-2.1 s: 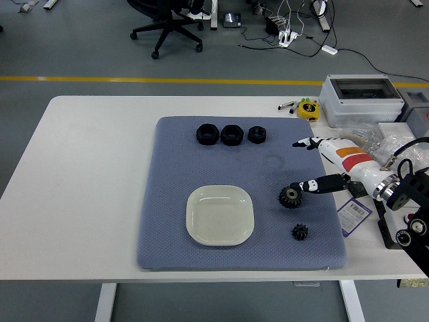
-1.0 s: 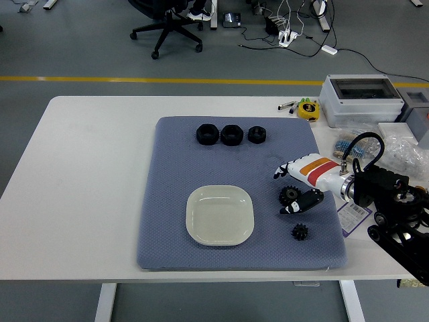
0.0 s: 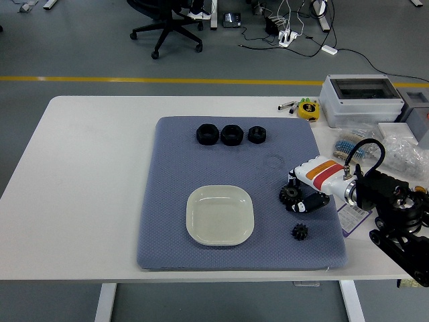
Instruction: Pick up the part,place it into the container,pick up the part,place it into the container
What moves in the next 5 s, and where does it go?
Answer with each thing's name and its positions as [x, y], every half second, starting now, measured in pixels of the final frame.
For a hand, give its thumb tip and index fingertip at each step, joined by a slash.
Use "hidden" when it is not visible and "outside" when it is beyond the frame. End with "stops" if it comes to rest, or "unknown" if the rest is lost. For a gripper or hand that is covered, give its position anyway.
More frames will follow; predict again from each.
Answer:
large black gear: [290, 196] [286, 194] [274, 185] [247, 187] [232, 209] [232, 219] stops
white five-fingered robot hand: [287, 208]/[290, 186] [283, 207]/[285, 185] [271, 198]/[273, 175] [245, 201]/[245, 177] [229, 222]/[223, 190] [244, 222]/[234, 182] [273, 214]/[261, 171] [296, 235]/[284, 197] [299, 240]/[291, 209] [300, 241]/[294, 215] [299, 239]/[294, 219]

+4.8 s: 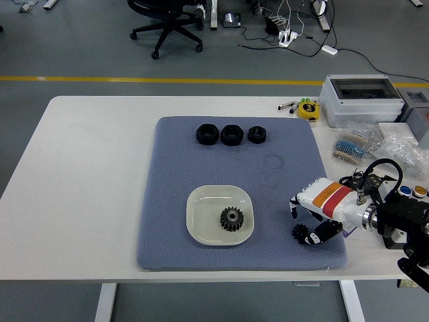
small black gear: [300, 232] [299, 229] [302, 229] [303, 228] [303, 230] [300, 231] [294, 223] [250, 208] [223, 204] [225, 209] [233, 214]
white five-fingered robot hand: [300, 241]/[295, 217] [297, 237]/[294, 221] [300, 238]/[294, 225] [304, 237]/[297, 222] [302, 238]/[302, 225] [298, 240]/[299, 224] [290, 231]/[295, 216] [248, 218]/[251, 201] [219, 214]/[224, 197] [221, 218]/[227, 202] [229, 221]/[234, 205]

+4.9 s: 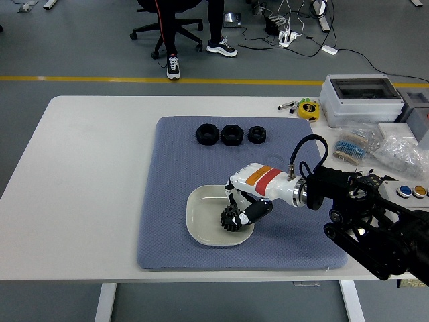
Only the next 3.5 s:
white five-fingered robot hand: [230, 221]/[233, 205] [228, 222]/[235, 204] [225, 205]/[237, 186] [255, 167]/[270, 156] [318, 146]/[332, 144] [354, 143]/[362, 141] [357, 147]/[356, 150] [359, 144]/[355, 146]

